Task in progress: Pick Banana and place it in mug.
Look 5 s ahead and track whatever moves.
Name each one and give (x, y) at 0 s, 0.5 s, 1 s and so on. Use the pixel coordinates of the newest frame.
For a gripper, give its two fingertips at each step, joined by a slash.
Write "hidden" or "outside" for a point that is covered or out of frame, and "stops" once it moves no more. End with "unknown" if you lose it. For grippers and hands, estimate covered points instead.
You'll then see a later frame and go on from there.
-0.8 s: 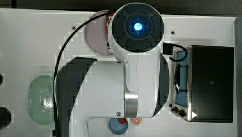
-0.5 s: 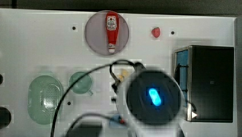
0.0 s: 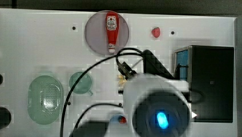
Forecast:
peeled yellow toy banana: (125, 78) hidden hidden hidden hidden hidden hidden hidden (66, 91) hidden hidden
gripper: (144, 92)/(127, 72) (137, 92)/(122, 82) (136, 78)/(121, 72) (134, 86)/(120, 81) (127, 81)/(119, 78) (132, 83)/(124, 80) (129, 75)/(118, 71) (73, 88)/(63, 84) (73, 95)/(66, 91) (87, 87)/(75, 76) (85, 91)/(71, 79)

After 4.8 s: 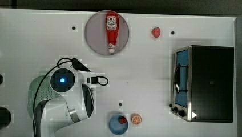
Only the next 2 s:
gripper: (86, 88)/(73, 77) (90, 77)/(74, 58) (125, 95)/(110, 74) (143, 95)/(128, 72) (142, 97)/(127, 74)

